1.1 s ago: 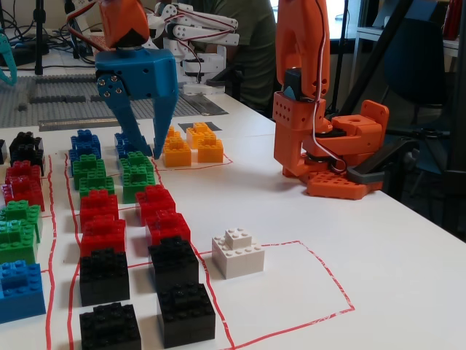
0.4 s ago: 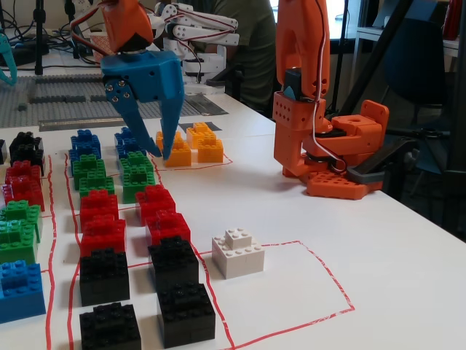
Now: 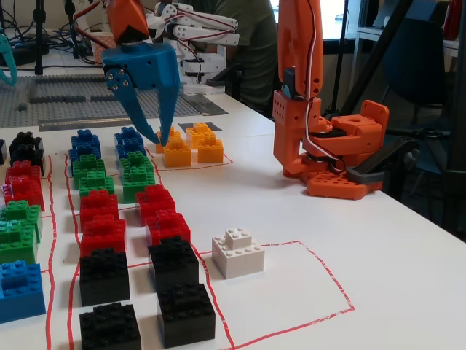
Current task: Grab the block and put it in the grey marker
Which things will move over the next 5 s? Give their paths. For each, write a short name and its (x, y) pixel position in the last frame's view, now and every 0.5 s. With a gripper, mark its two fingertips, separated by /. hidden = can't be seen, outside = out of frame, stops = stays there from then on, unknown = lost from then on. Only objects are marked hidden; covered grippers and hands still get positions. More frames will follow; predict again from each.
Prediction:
orange toy block: (199, 136) (199, 136) (199, 136) (199, 136) (200, 135) (202, 135) (205, 134) (210, 127) (208, 112) (193, 101) (202, 118)
gripper: (161, 145)/(161, 145) (171, 109)/(171, 109) (197, 83)/(197, 83) (208, 92)/(194, 92) (217, 104)/(192, 107) (220, 122)/(197, 128) (221, 136)/(199, 141) (217, 137)/(202, 140) (216, 105)/(200, 107) (202, 106)/(188, 106) (213, 123)/(199, 125)

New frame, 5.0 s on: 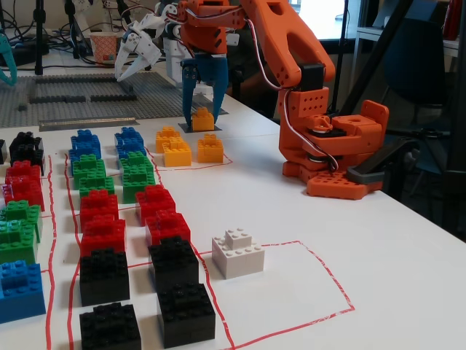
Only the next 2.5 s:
gripper: (213, 123)/(199, 125) (213, 123)/(181, 126) (218, 71)/(195, 70) (175, 88)/(175, 88) (160, 137)/(160, 137) (165, 149)/(165, 149)

